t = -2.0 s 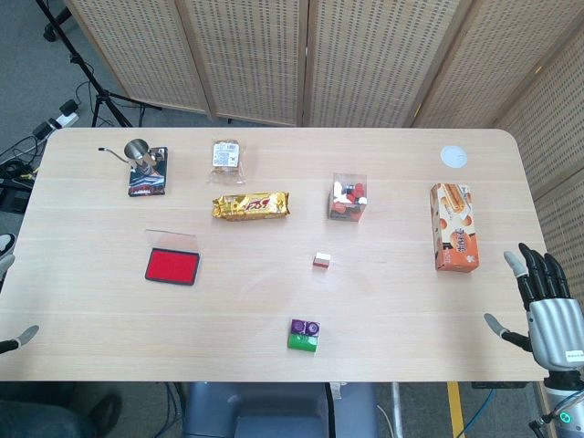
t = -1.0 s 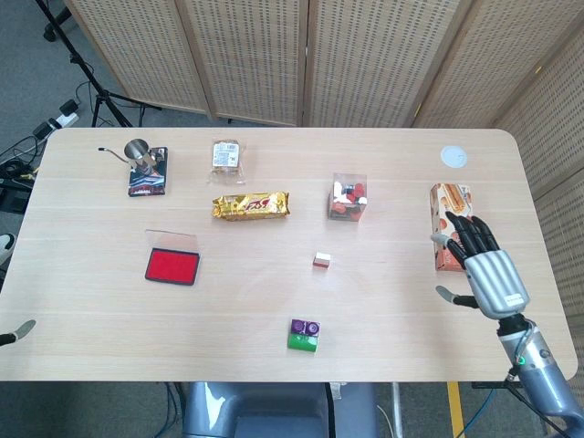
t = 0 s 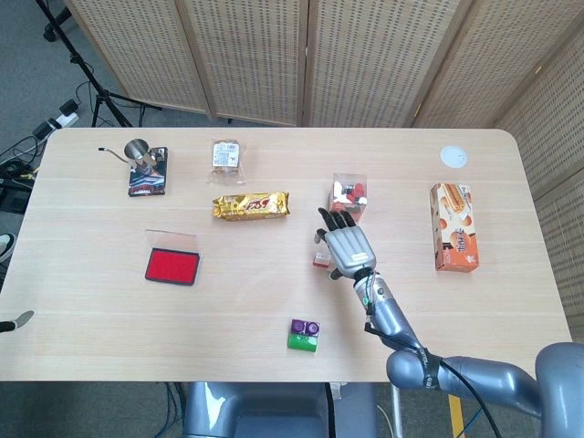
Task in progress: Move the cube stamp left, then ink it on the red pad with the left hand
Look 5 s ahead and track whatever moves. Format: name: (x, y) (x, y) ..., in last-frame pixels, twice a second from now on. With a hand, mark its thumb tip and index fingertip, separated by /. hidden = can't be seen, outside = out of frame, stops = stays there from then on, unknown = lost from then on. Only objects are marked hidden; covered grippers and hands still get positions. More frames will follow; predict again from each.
small white and red cube stamp: (321, 260) (321, 260) (321, 260) (321, 259) (320, 260) (299, 266) (262, 279) (250, 291) (254, 294) (254, 295) (257, 297)
right robot hand: (329, 273)/(317, 242) (328, 271)/(317, 244) (332, 268)/(324, 246) (329, 264)/(325, 250) (325, 263)/(324, 253) (306, 269)/(304, 260) (269, 282)/(265, 273) (257, 293)/(254, 284) (260, 298)/(256, 288) (260, 299)/(257, 289) (264, 301)/(257, 288)

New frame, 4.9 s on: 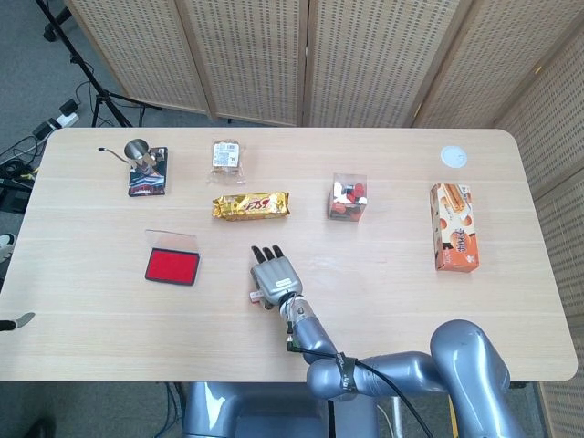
left robot hand: (35, 314)/(11, 252) (35, 314)/(11, 252) (35, 316)/(12, 250) (39, 316)/(18, 246) (57, 316)/(47, 244) (107, 306)/(109, 234) (184, 305)/(201, 236) (244, 304)/(256, 270) (252, 298)/(259, 269) (255, 303)/(259, 278) (256, 304)/(259, 284)
right robot hand: (263, 300)/(258, 289) (268, 307)/(253, 281) (290, 286)/(267, 242) (367, 246)/(339, 189) (474, 266)/(491, 203) (501, 290)/(537, 227) (505, 292)/(541, 226) (497, 294)/(530, 228) (493, 295)/(523, 229) (491, 296)/(520, 230) (490, 297)/(518, 231)

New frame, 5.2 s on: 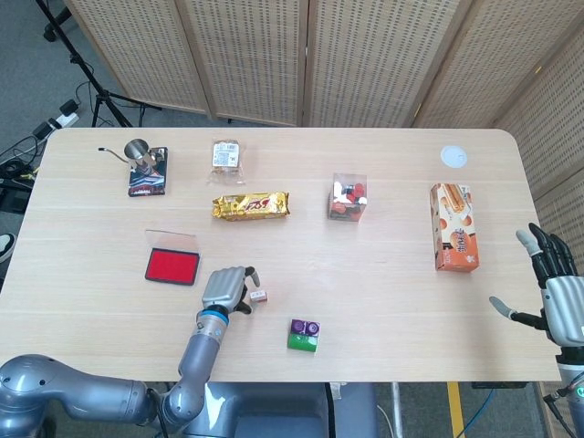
small white and red cube stamp: (258, 297) (258, 296) (257, 295) (241, 278) (180, 254) (152, 251) (154, 255) (160, 256) (164, 260) stops
left robot hand: (256, 303)/(258, 286) (255, 299)/(257, 289) (254, 296)/(257, 289) (237, 281)/(241, 273) (176, 257)/(181, 248) (148, 254)/(151, 245) (149, 258)/(153, 248) (154, 259)/(158, 250) (159, 263)/(163, 254) stops
right robot hand: (490, 297)/(517, 231) (490, 297)/(517, 231) (490, 298)/(517, 231) (488, 299)/(514, 233) (482, 302)/(504, 236) (477, 304)/(496, 238) stops

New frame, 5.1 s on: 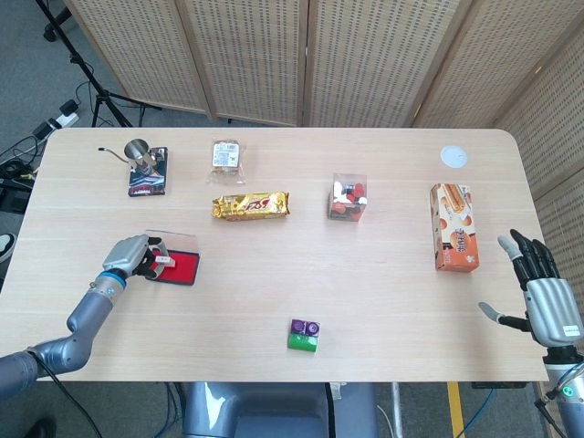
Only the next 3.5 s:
small white and red cube stamp: (165, 261) (167, 258) (192, 258) (217, 269) (219, 275) (217, 278) stops
left robot hand: (162, 265)/(166, 255) (164, 261)/(168, 251) (187, 262)/(192, 253) (211, 271)/(217, 262) (213, 276)/(219, 268) (212, 279)/(217, 270) stops

